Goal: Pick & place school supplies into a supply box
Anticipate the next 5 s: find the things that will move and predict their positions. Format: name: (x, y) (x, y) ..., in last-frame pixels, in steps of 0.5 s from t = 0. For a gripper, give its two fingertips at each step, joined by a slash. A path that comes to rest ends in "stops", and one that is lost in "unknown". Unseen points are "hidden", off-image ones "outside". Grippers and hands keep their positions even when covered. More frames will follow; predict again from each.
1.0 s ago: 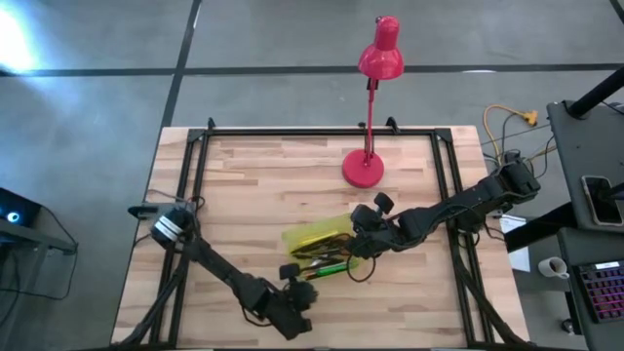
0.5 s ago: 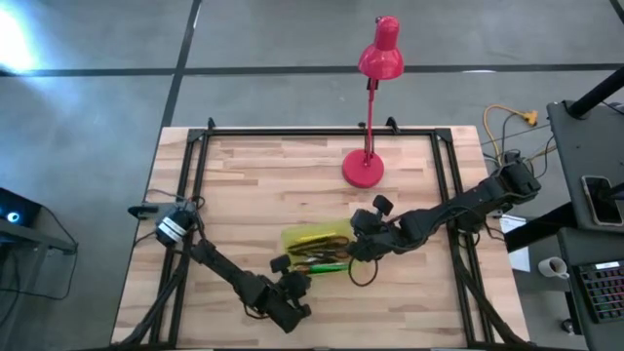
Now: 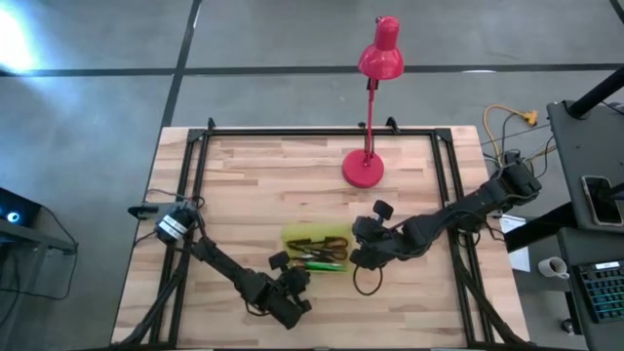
yellow translucent supply box: (317, 248) (317, 245) (318, 241) (318, 239) (318, 239) (314, 238) (314, 237) (316, 231) stops
robot's left gripper: (311, 271)/(311, 271) (312, 267)/(312, 267) (312, 265)/(312, 265) (312, 264)/(312, 264) (311, 265)/(311, 265) (303, 259)/(303, 259) (294, 253)/(294, 253) (285, 260)/(285, 260) (282, 249)/(282, 249) (267, 202)/(267, 202) (258, 182)/(258, 182)
robot's right gripper: (352, 230)/(353, 229) (353, 246)/(355, 241) (351, 259)/(354, 247) (371, 252)/(376, 242) (357, 200)/(360, 199) (323, 237)/(324, 237) (319, 259)/(319, 258) (321, 236)/(321, 236) (367, 209)/(367, 209) (392, 202)/(392, 202) (392, 195)/(392, 194)

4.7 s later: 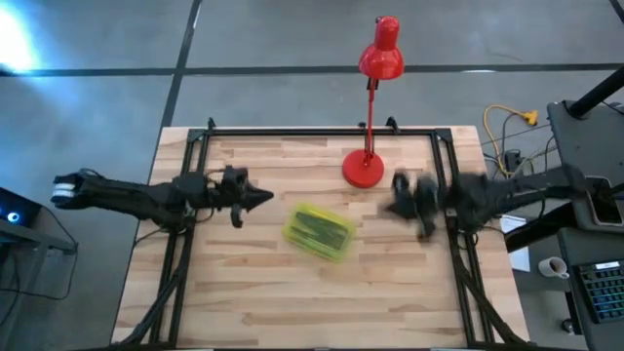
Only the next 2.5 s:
robot's left gripper: (273, 195)/(273, 195) (256, 188)/(256, 188) (246, 192)/(246, 192) (250, 198)/(250, 198) (254, 204)/(254, 204) (253, 210)/(253, 210)
robot's right gripper: (377, 213)/(377, 213) (391, 192)/(391, 192) (397, 200)/(397, 200) (393, 203)/(393, 203) stops

